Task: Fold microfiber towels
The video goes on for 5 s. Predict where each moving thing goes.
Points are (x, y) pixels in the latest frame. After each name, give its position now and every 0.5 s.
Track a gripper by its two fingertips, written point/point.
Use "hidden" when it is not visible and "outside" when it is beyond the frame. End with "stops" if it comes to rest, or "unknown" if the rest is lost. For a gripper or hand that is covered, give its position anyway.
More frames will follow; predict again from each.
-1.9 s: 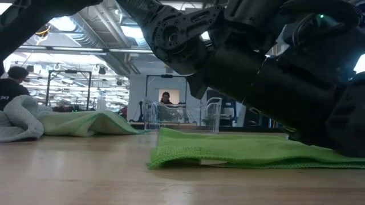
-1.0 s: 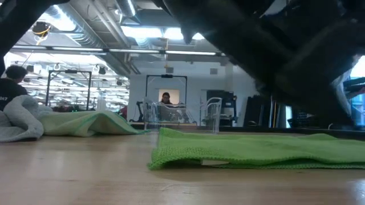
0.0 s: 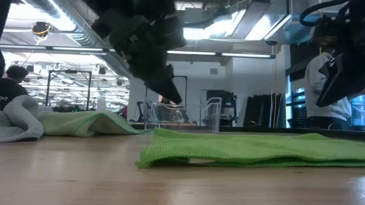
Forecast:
bright green microfiber towel: (257, 149) (257, 149) (257, 149) (257, 149) (257, 149) (257, 149) (256, 148) (255, 147) (258, 146) (262, 148) (268, 150)
robot's left gripper: (179, 102)/(177, 99) (150, 124)/(150, 112) (160, 133)/(163, 120) (161, 139)/(162, 125) (157, 143)/(158, 129) (167, 141)/(168, 129) (203, 109)/(201, 103) (188, 152)/(187, 154) (182, 152)/(188, 152) (183, 147)/(191, 146) (170, 89)/(174, 89)
robot's right gripper: (330, 100)/(324, 102) (335, 101)/(328, 103) (338, 101)/(330, 103) (351, 99)/(340, 102) (350, 98)/(338, 100) (346, 109)/(335, 112) (340, 142)/(331, 140) (305, 142)/(302, 140) (272, 136)/(270, 134) (250, 112)/(248, 113) (256, 42)/(247, 52)

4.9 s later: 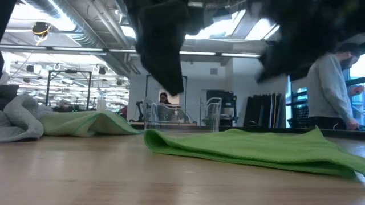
bright green microfiber towel: (265, 150) (281, 151) (297, 153) (316, 152) (336, 151) (336, 151) (305, 154) (280, 154) (277, 151) stops
robot's left gripper: (175, 95)/(179, 92) (159, 96)/(162, 99) (155, 109)/(159, 113) (203, 90)/(210, 88) (266, 119)/(275, 118) (257, 149)/(265, 151) (214, 148)/(216, 151) (195, 143)/(192, 147) (195, 101)/(195, 100) (192, 96)/(193, 84) (193, 119)/(195, 108)
robot's right gripper: (266, 63)/(257, 70) (269, 152)/(256, 147) outside outside outside outside outside (339, 126)/(328, 121) (287, 97)/(284, 94) (273, 78)/(270, 85) (271, 109)/(269, 119)

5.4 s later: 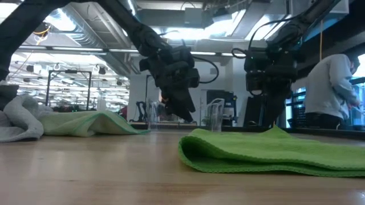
bright green microfiber towel: (277, 151) (277, 151) (276, 151) (275, 150) (275, 150) (273, 149) (271, 146) (268, 143) (267, 141) (266, 139) (266, 138)
robot's left gripper: (192, 122)/(194, 112) (194, 125)/(196, 119) (196, 126)/(197, 120) (194, 128)/(195, 122) (194, 128)/(195, 122) (194, 128)/(195, 123) (193, 125)/(194, 116) (194, 124)/(194, 114) (194, 122)/(195, 114) (198, 124)/(198, 115) (197, 124)/(197, 116)
robot's right gripper: (270, 115)/(268, 124) (275, 122)/(273, 133) (274, 125)/(272, 138) (278, 124)/(272, 139) (266, 126)/(264, 137) (267, 131)/(266, 132) (268, 133)/(268, 134) (253, 111)/(253, 111) (259, 104)/(258, 104) (256, 98)/(256, 98) (260, 98)/(259, 98)

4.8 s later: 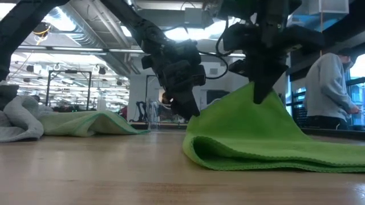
bright green microfiber towel: (266, 138) (266, 138) (266, 138) (269, 146) (269, 145) (269, 145) (269, 145) (269, 145) (269, 145) (267, 141) (263, 133)
robot's left gripper: (197, 124)/(198, 116) (196, 124)/(196, 116) (196, 124)/(197, 116) (196, 124)/(197, 116) (201, 111)/(200, 100) (202, 111)/(195, 103) (202, 115)/(194, 115) (204, 116)/(196, 118) (206, 113)/(201, 117) (203, 115)/(203, 115) (205, 88)/(205, 88)
robot's right gripper: (260, 98)/(259, 98) (260, 98)/(260, 98) (258, 99)/(258, 99) (275, 133)/(274, 133) (276, 129)/(275, 129) (276, 127)/(274, 127) (275, 127)/(273, 127) (274, 127)/(273, 127) (274, 127)/(272, 127) (273, 121)/(272, 121) (272, 87)/(272, 87)

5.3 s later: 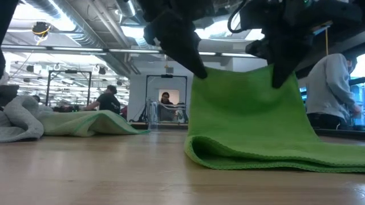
bright green microfiber towel: (261, 128) (263, 123) (274, 116) (282, 118) (290, 120) (298, 122) (302, 121) (304, 121) (300, 125) (296, 129) (292, 142)
robot's left gripper: (205, 77)/(205, 77) (204, 71)/(204, 71) (206, 71)/(206, 71) (204, 106)/(204, 106) (202, 99)/(202, 99) (207, 95)/(207, 95) (211, 74)/(211, 74) (200, 65)/(198, 63) (206, 48)/(201, 42) (201, 42)/(195, 34) (208, 41)/(202, 33)
robot's right gripper: (279, 82)/(278, 82) (295, 77)/(294, 77) (315, 60)/(314, 61) (345, 103)/(343, 103) outside (352, 86)/(350, 86) outside outside outside outside outside

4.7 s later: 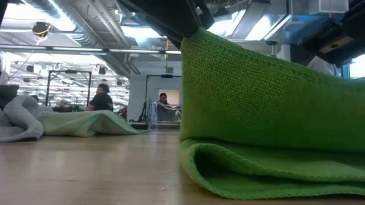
bright green microfiber towel: (295, 130) (290, 150) (288, 158) (288, 158) (288, 158) (288, 158) (289, 158) (295, 158) (311, 159) (331, 159) (331, 159)
robot's left gripper: (201, 40)/(194, 31) (208, 41)/(202, 33) (203, 46)/(197, 38) (217, 63)/(215, 59) (229, 60)/(229, 58) stops

